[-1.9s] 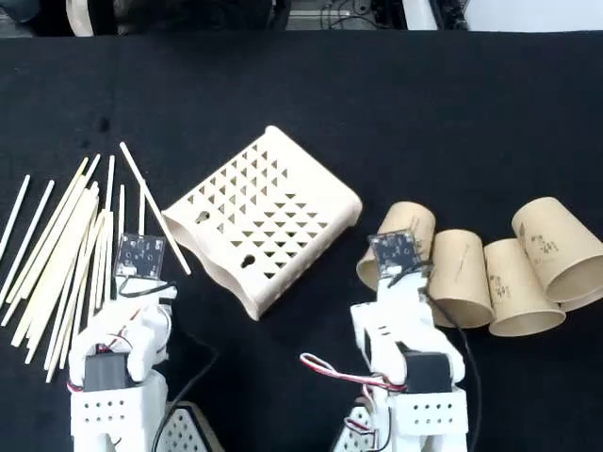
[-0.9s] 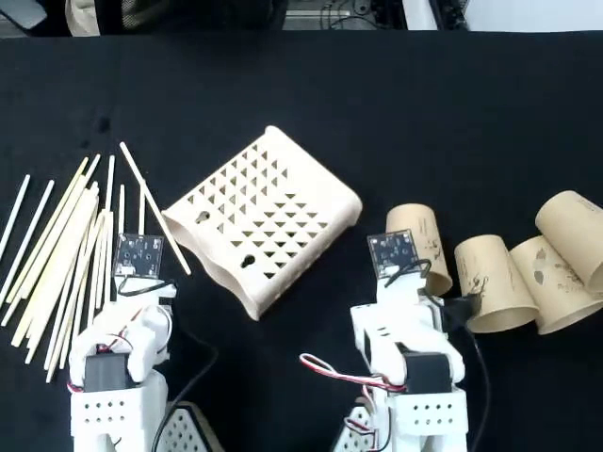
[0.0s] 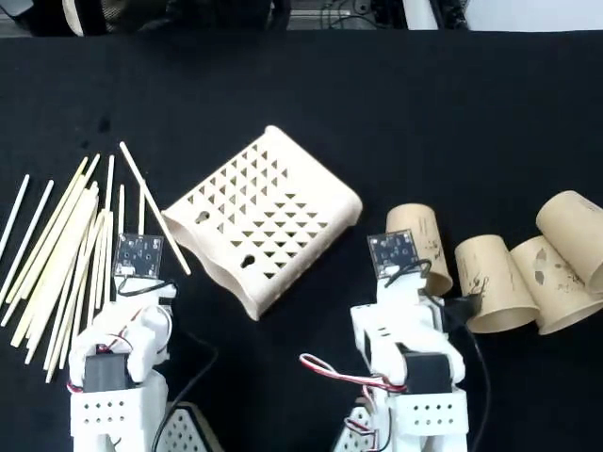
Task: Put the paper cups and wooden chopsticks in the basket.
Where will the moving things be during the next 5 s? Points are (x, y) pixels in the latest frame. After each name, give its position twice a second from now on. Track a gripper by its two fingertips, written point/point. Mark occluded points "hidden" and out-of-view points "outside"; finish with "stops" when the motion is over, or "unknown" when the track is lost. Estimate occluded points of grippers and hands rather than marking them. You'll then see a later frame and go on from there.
beige perforated plastic basket: (264, 222) (264, 222) (264, 222) (264, 222) (264, 222) (264, 222) (264, 222) (264, 222) (261, 215) (260, 212) (262, 203)
right gripper: (371, 298)/(481, 299) (371, 298)/(481, 299) (366, 273)/(483, 282) (361, 249)/(478, 257) (380, 274)/(502, 264) (351, 283)/(429, 243) (298, 287)/(343, 245) (261, 284)/(289, 236) (245, 266)/(269, 236) (230, 263)/(237, 248) (244, 257)/(246, 241)

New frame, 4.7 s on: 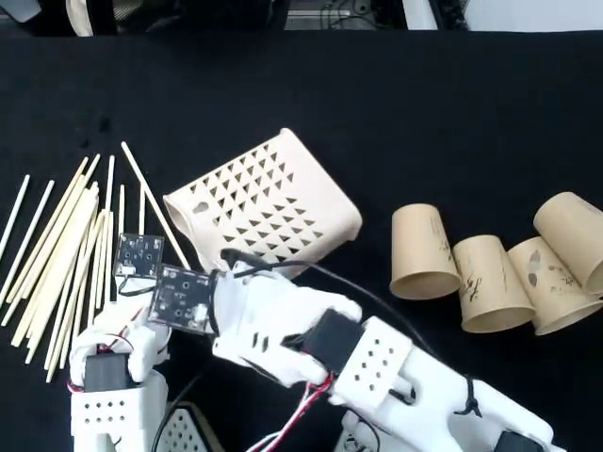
beige perforated plastic basket: (261, 213) (262, 196) (261, 182) (254, 173) (252, 174) (257, 184) (259, 199) (236, 166) (239, 140) (244, 129) (244, 129)
right gripper: (224, 268)/(223, 251) (257, 250)/(261, 234) (283, 237)/(290, 223) (288, 234)/(298, 220) (290, 227)/(302, 211) (310, 207)/(320, 198) (318, 193)/(329, 186) (305, 144)/(316, 140) (307, 111)/(324, 106) (313, 108)/(350, 93) (341, 169)/(382, 118)

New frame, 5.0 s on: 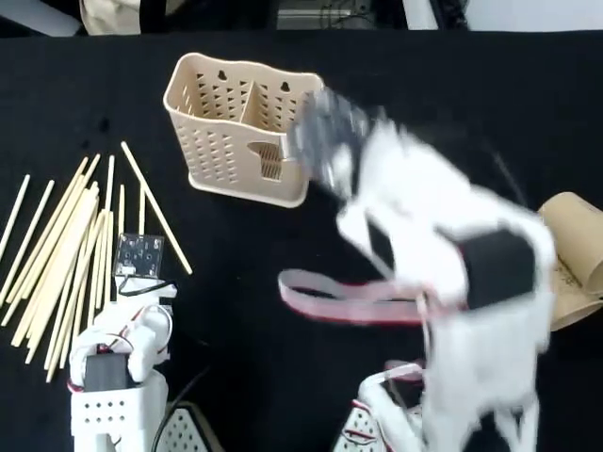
beige perforated plastic basket: (244, 129) (244, 129) (244, 129) (244, 129) (244, 129) (244, 129) (244, 129) (244, 129) (244, 129) (234, 130) (223, 129)
brown paper cup: hidden hidden hidden (403, 264) (369, 268) (342, 189) (286, 74) (269, 76) (289, 87) (274, 89) (261, 89)
right gripper: (341, 169)/(382, 118) (369, 212)/(399, 168) (398, 255)/(416, 218) (410, 280)/(419, 257) (400, 260)/(412, 249) (374, 175)/(386, 172) (318, 77)/(332, 73) (301, 75)/(313, 72) (310, 82)/(322, 79) (287, 82)/(301, 79) (284, 84)/(298, 80)

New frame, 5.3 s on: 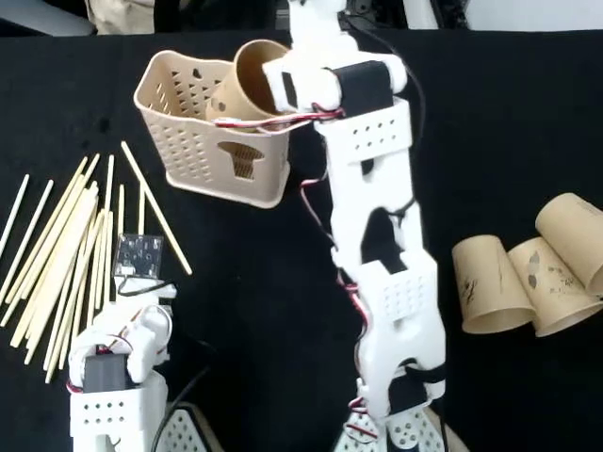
brown paper cup: (254, 89) (258, 73) (257, 75) (255, 81) (253, 87) (258, 83) (264, 79) (258, 92) (249, 107) stops
right gripper: (286, 85)/(300, 81) (296, 82)/(315, 74) (283, 88)/(311, 74) (265, 97)/(302, 77) (247, 106)/(292, 79) (248, 103)/(286, 75) (250, 99)/(281, 72) (243, 108)/(269, 79) (269, 105)/(306, 81) (373, 184)/(382, 132) (476, 306)/(495, 273)

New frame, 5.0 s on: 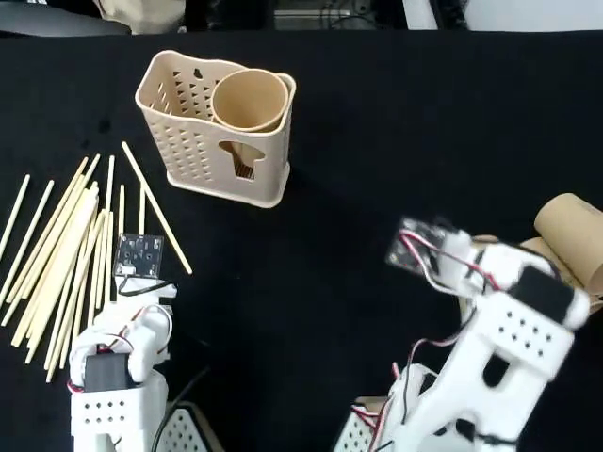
brown paper cup: (490, 285) (478, 282) (465, 280) (445, 283) (423, 287) (386, 249) (310, 160) (261, 104) (259, 92) (250, 99) (249, 100)
right gripper: (476, 306)/(495, 273) (474, 304)/(492, 269) (473, 301)/(489, 266) (459, 295)/(472, 266) (442, 296)/(454, 280) (409, 251)/(421, 242) (335, 156)/(346, 148) (281, 102)/(292, 93) (280, 99)/(291, 91) (261, 96)/(289, 78) (366, 152)/(400, 134)

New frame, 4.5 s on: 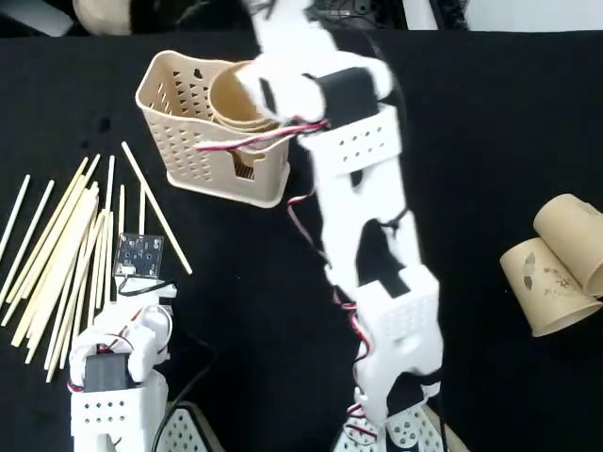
brown paper cup: (549, 287) hidden hidden hidden hidden (544, 287) (527, 291) (511, 298) (504, 301) (500, 299) (498, 297)
brown paper cup: (583, 245) (583, 245) (583, 245) (583, 245) (583, 245) (573, 240) (556, 232) (555, 231) hidden (562, 256) (566, 253)
right gripper: (261, 96)/(289, 78) (366, 152)/(400, 134) (472, 208)/(511, 190) (558, 256)/(599, 239) (570, 274)/(600, 259) (573, 282)/(598, 268) (564, 264)/(596, 254) (565, 249)/(598, 244) (552, 230)/(595, 223) (564, 263)/(597, 250) (572, 278)/(596, 266)

